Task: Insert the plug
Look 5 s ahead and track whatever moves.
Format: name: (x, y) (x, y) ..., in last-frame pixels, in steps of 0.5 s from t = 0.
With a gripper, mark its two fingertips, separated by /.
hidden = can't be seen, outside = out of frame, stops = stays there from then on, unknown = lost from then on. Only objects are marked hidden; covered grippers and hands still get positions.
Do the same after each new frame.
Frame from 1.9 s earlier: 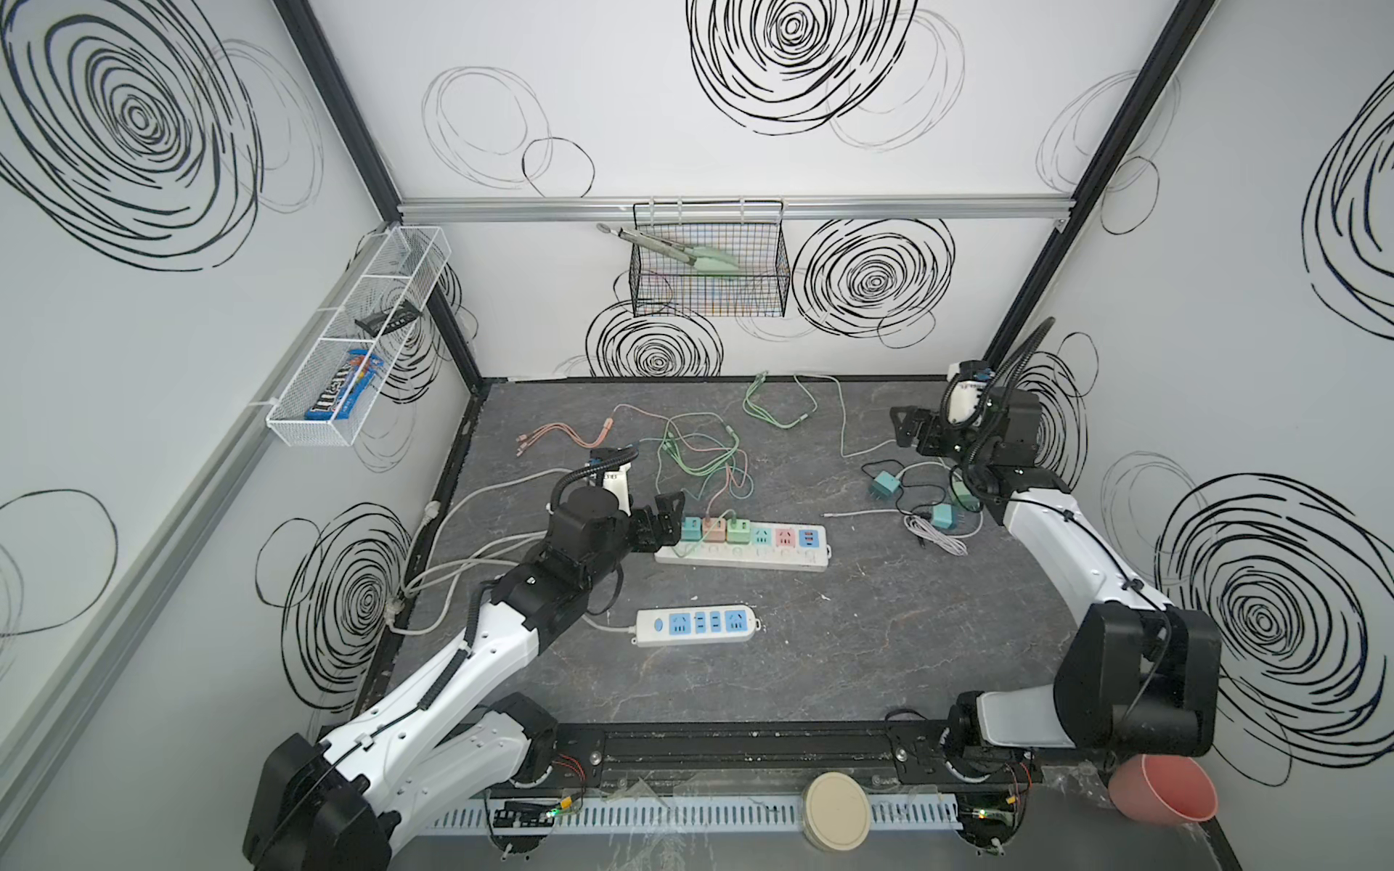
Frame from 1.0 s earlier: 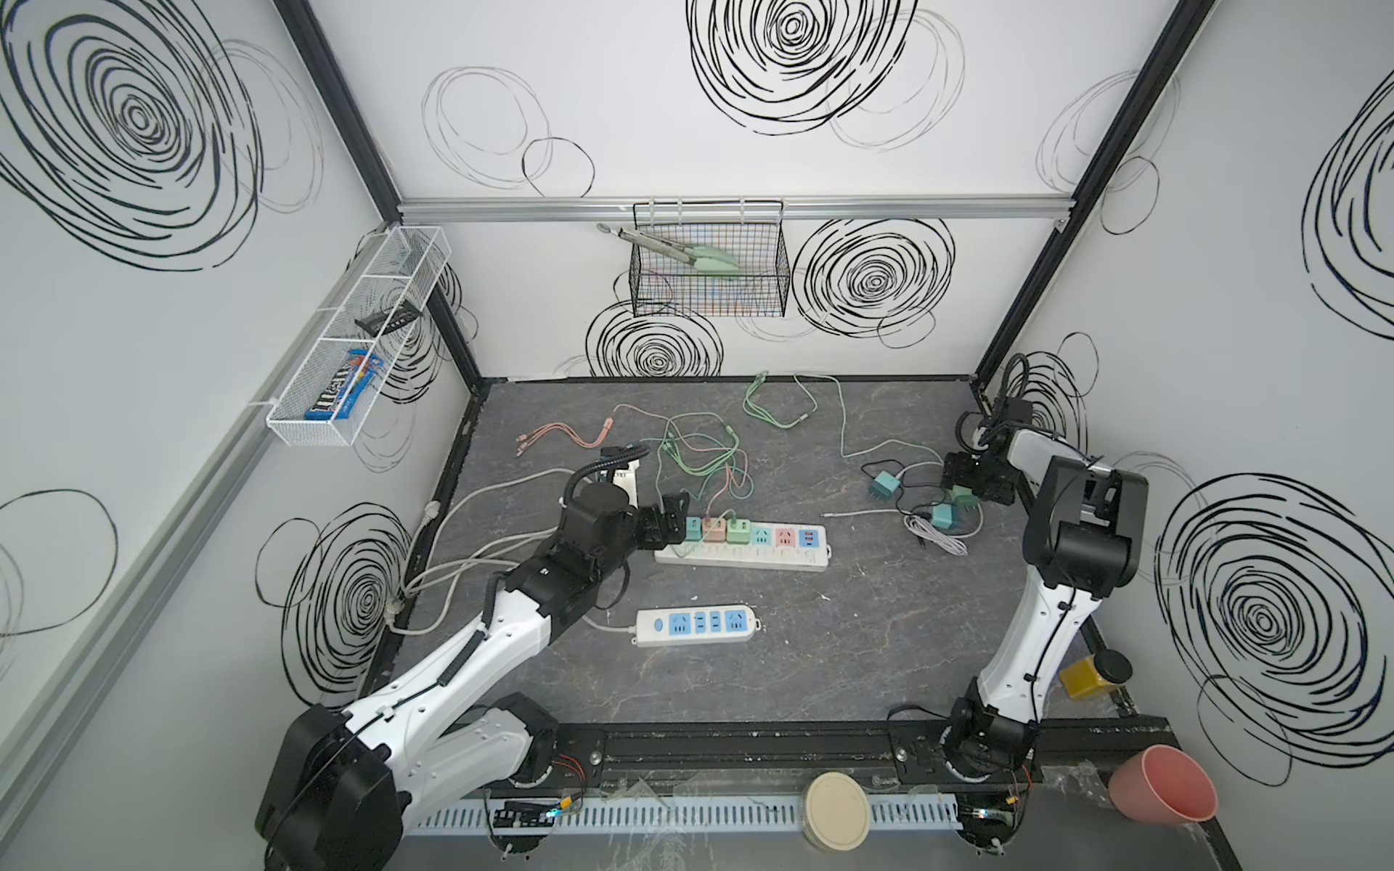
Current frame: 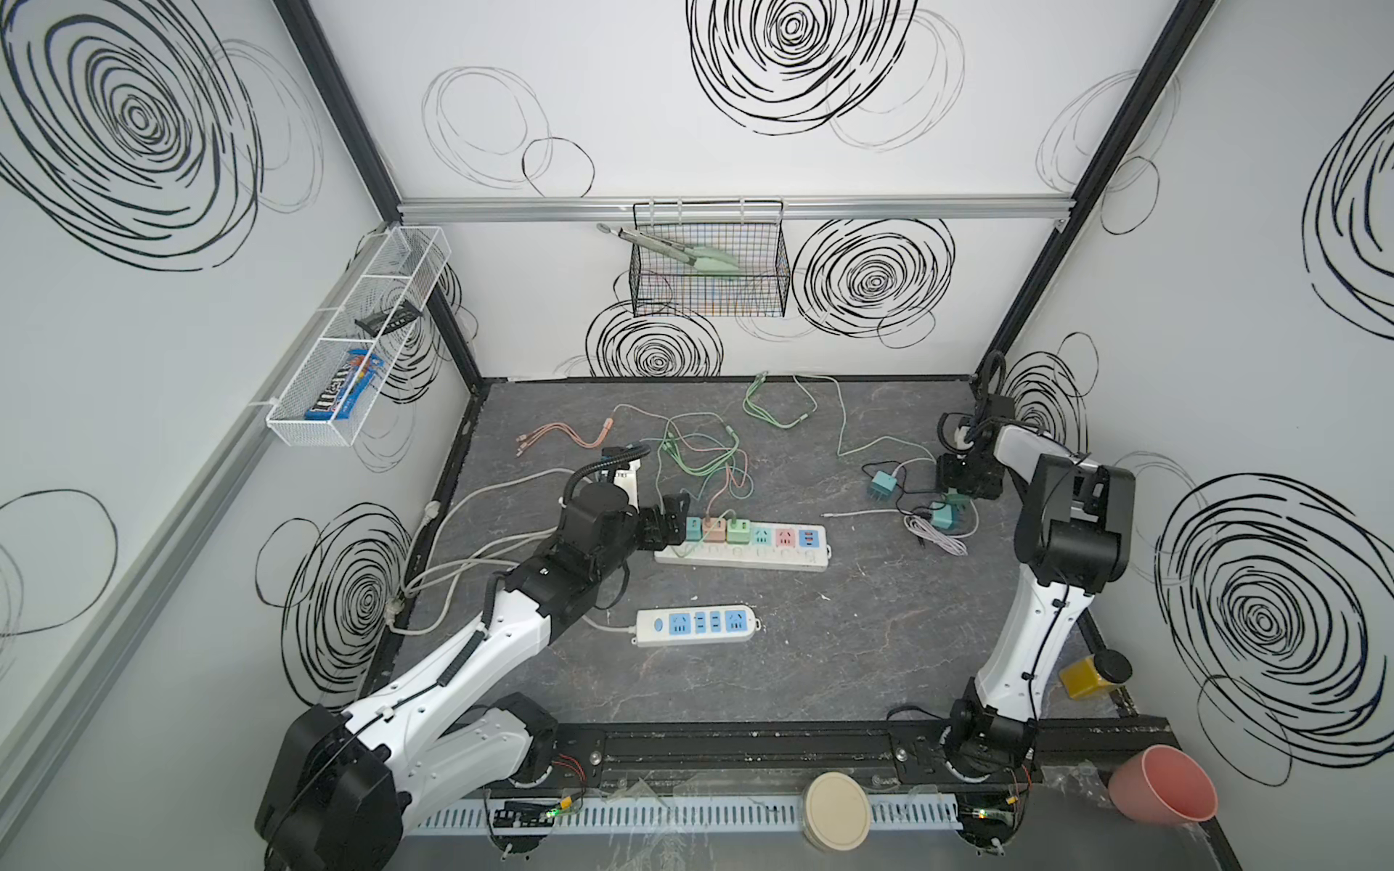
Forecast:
green charger plug: (963, 494) (963, 494) (961, 490) hidden (871, 409) (784, 451) (753, 450) (749, 449) (740, 439) (702, 389) (642, 272)
left gripper: (688, 496)/(684, 536) (690, 499)/(684, 536) (690, 499)/(684, 536) (693, 499)/(686, 536) (743, 494)/(723, 533) (767, 459)/(740, 494) (764, 450)/(743, 488) (761, 446)/(743, 478) (748, 436)/(737, 457) (707, 387)/(698, 410) (651, 278)/(645, 298)
right gripper: (941, 483)/(969, 494) (950, 492)/(974, 499) (950, 486)/(974, 492) (948, 464)/(969, 473) (858, 414)/(876, 414) (778, 457)/(791, 444) (746, 459)/(757, 444) (742, 459)/(756, 442) (752, 466)/(763, 438) (808, 475)/(801, 427) (854, 467)/(851, 417)

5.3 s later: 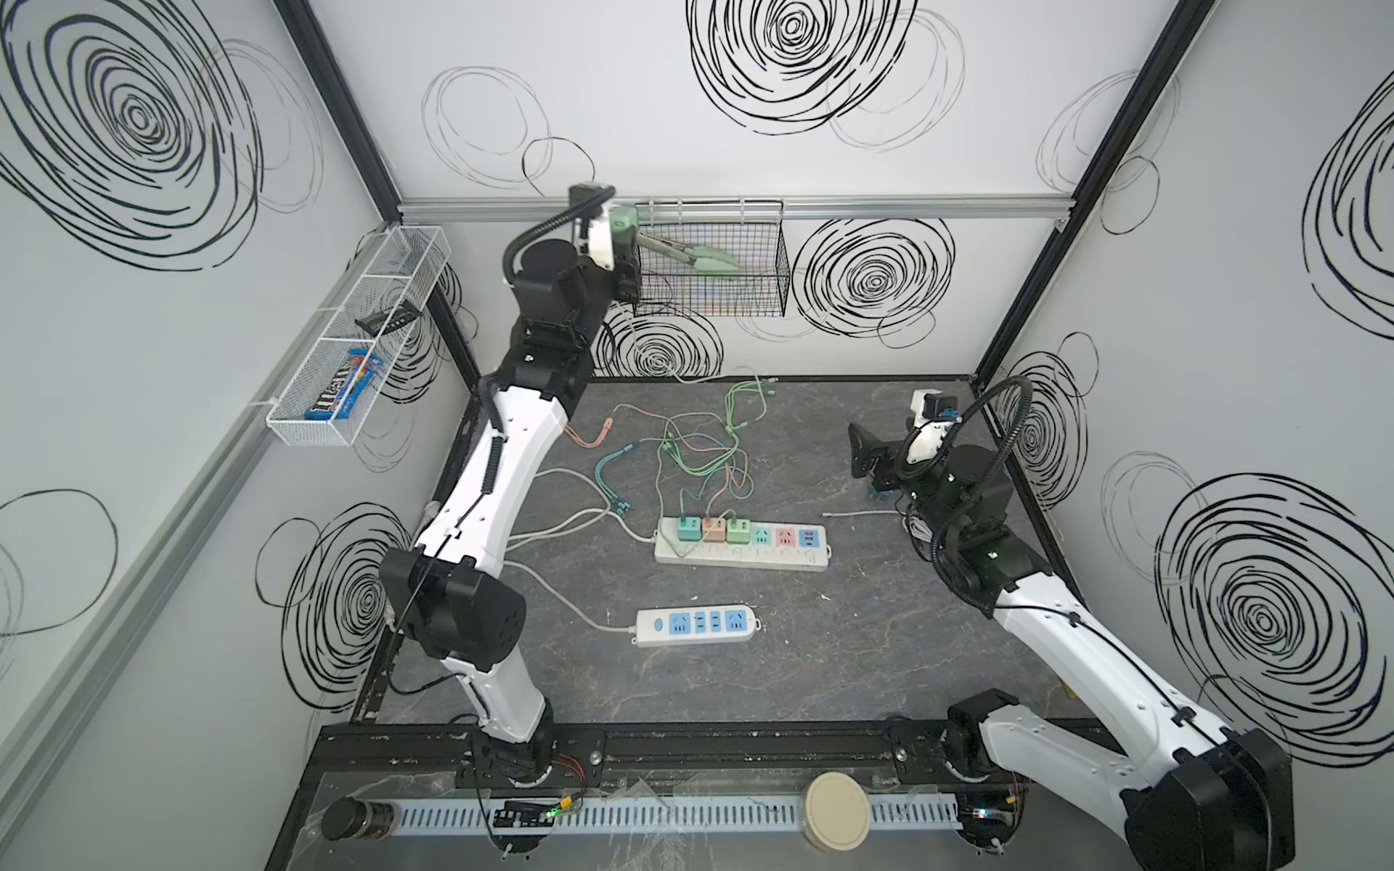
left gripper: (632, 229)/(627, 248) (745, 398)/(730, 418) (761, 455)/(741, 465) (773, 504)/(749, 506) (772, 529)/(748, 529) stops
right gripper: (854, 475)/(850, 425) (854, 499)/(847, 453) (860, 507)/(852, 462) (865, 515)/(856, 469) stops

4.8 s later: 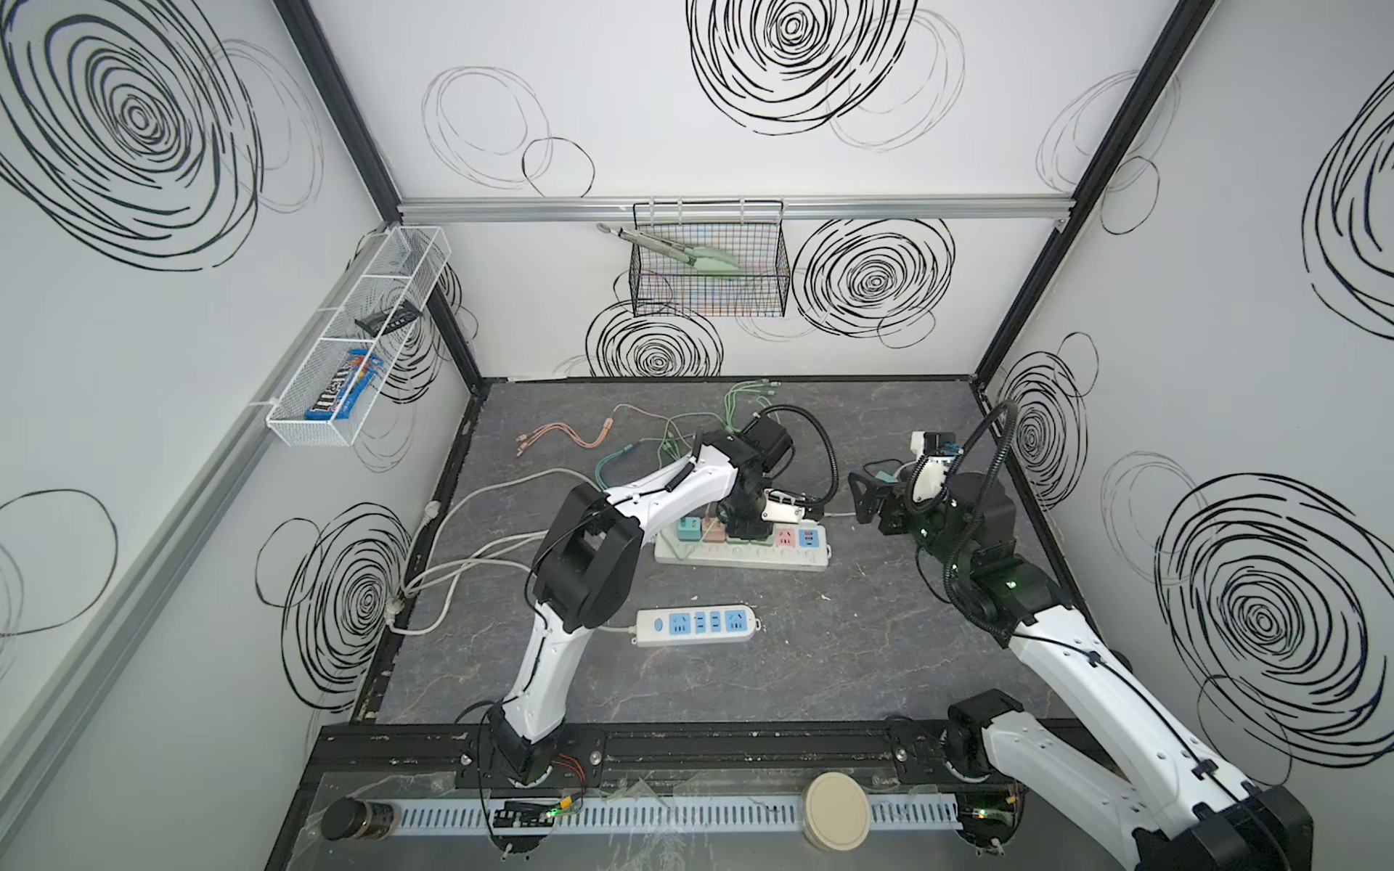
left gripper: (771, 533)/(747, 533) (775, 542)/(743, 544) (767, 496)/(734, 516) (634, 468)/(640, 514) (661, 542)/(661, 574) (678, 580)/(674, 604) (678, 566)/(674, 588) (665, 541)/(664, 567) (659, 493)/(662, 522) (663, 468)/(664, 491) (684, 409)/(684, 434)
right gripper: (858, 523)/(850, 475) (860, 523)/(852, 475) (856, 529)/(845, 483) (850, 525)/(841, 483) (844, 563)/(831, 535) (836, 590)/(821, 573) (825, 583)/(810, 569) (822, 561)/(807, 544) (827, 555)/(810, 532) stops

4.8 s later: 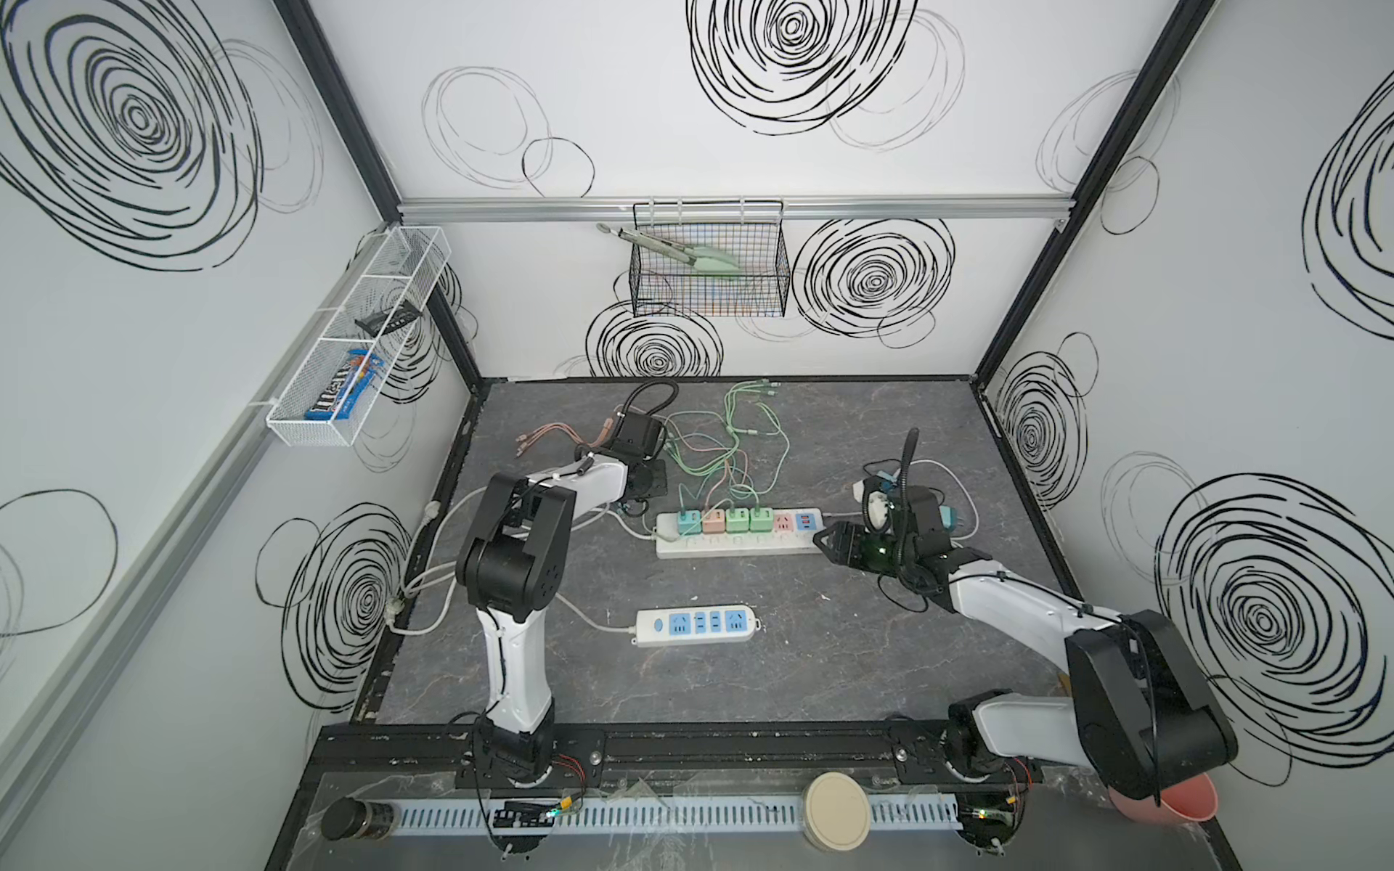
green charger plug: (762, 520) (762, 520) (762, 520) (762, 520) (762, 520) (762, 520) (762, 520) (762, 520) (757, 493) (752, 466) (752, 466)
long power strip with multicoloured sockets: (740, 533) (740, 533) (740, 533) (740, 533) (740, 533) (740, 533) (740, 533) (740, 533) (737, 506) (734, 479) (734, 479)
left gripper: (662, 468)/(660, 488) (717, 320)/(721, 353) (760, 372)/(760, 394) (776, 381)/(773, 408) (793, 389)/(786, 421) (743, 368)/(738, 409) (664, 517)/(663, 545) (660, 562)/(658, 584) (662, 528)/(661, 548) (664, 494)/(664, 512) (638, 507)/(644, 535)
right gripper: (830, 560)/(812, 536) (832, 560)/(815, 533) (834, 562)/(817, 536) (833, 565)/(816, 540) (832, 569)/(815, 545) (832, 568)/(815, 544) (832, 575)/(816, 554) (828, 584)/(812, 566) (812, 551)/(797, 535) (797, 518)/(782, 503) (747, 608)/(726, 587)

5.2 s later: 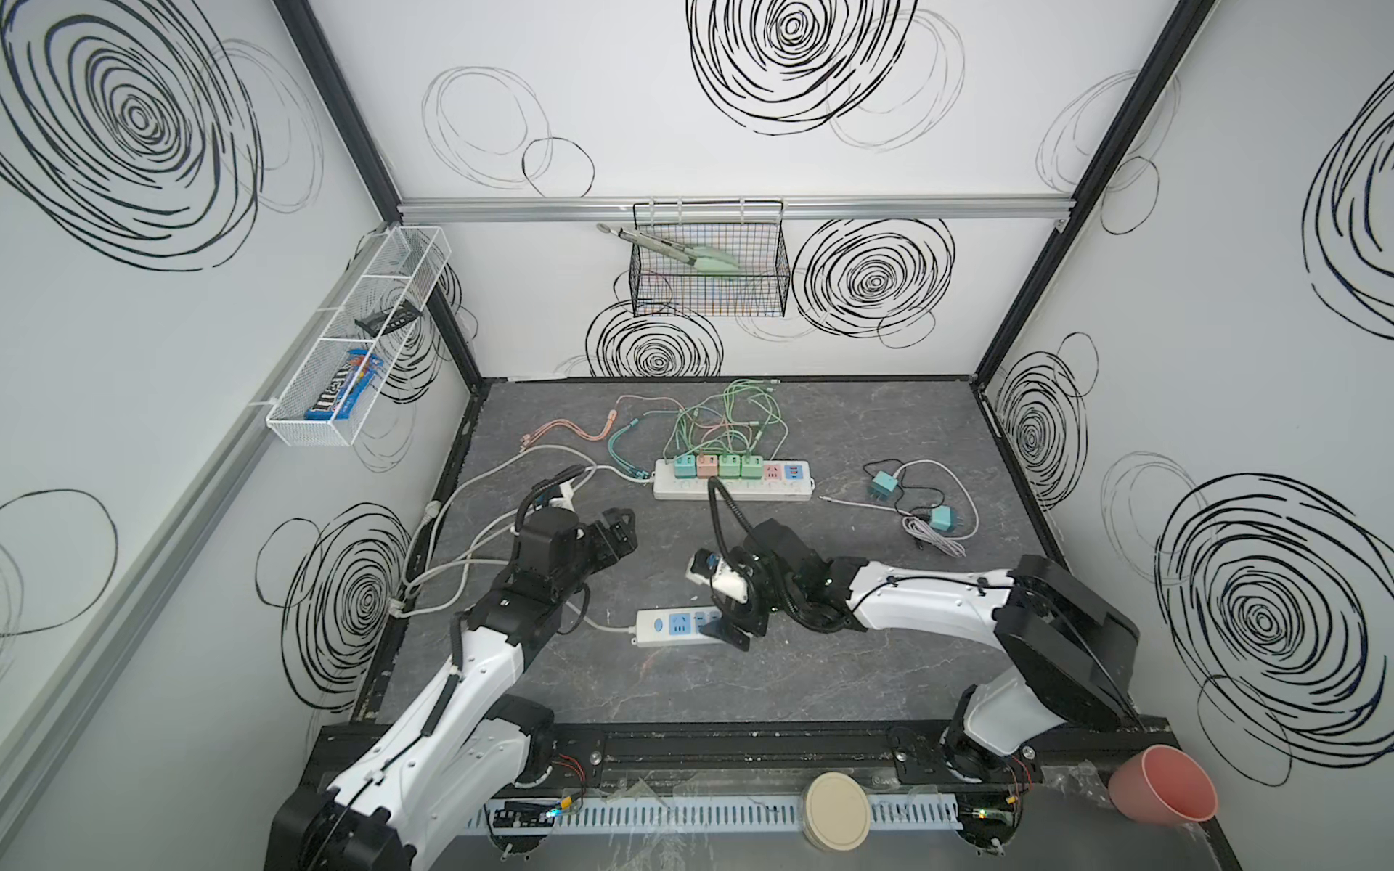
short power strip with blue sockets: (695, 625) (695, 625) (731, 602) (767, 579) stops
left gripper: (627, 512)/(636, 544) (584, 514)/(603, 547) (594, 518)/(611, 550) (603, 523)/(619, 553) (627, 512)/(640, 547) (677, 512)/(684, 553) (687, 515)/(692, 556) stops
right gripper: (728, 645)/(704, 621) (688, 655)/(682, 612) (722, 626)/(718, 586) (756, 597)/(754, 560) (769, 610)/(762, 566) (819, 525)/(797, 481) (863, 482)/(871, 452) (848, 475)/(864, 450) (861, 484)/(885, 467) (867, 497)/(889, 481) (872, 499)/(891, 484)

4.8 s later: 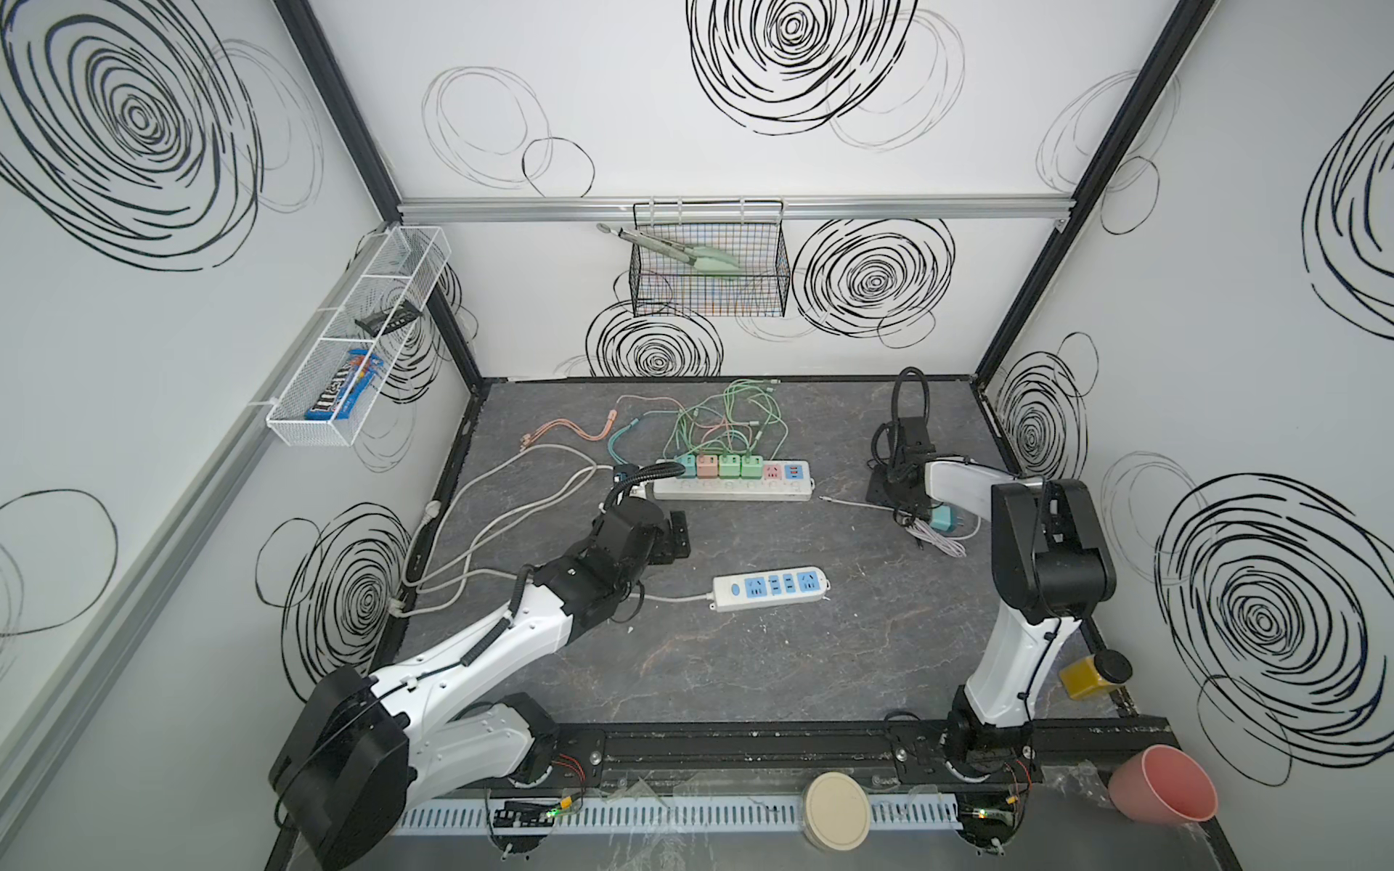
teal charger with black cable: hidden hidden hidden (770, 524) (763, 529) (759, 534) (739, 529) (730, 530) (688, 568) (661, 590) (660, 588)
teal charger with white cable: (941, 516) hidden hidden (767, 557) hidden hidden (736, 560) (745, 577) (715, 578) (693, 573) (693, 573)
left gripper: (684, 514)/(688, 551) (704, 525)/(699, 564) (727, 524)/(713, 556) (746, 523)/(724, 549) (765, 526)/(748, 547) (765, 530)/(752, 548) (742, 521)/(729, 538) (732, 523)/(719, 540) (689, 556)/(681, 579) (662, 563)/(660, 598) (669, 540)/(670, 580)
right gripper: (869, 499)/(889, 483) (876, 499)/(895, 486) (816, 518)/(834, 503) (766, 536)/(781, 518) (759, 541)/(774, 522) (756, 549)/(773, 526) (756, 549)/(777, 517) (747, 568)/(767, 562) (735, 561)/(765, 582) stops

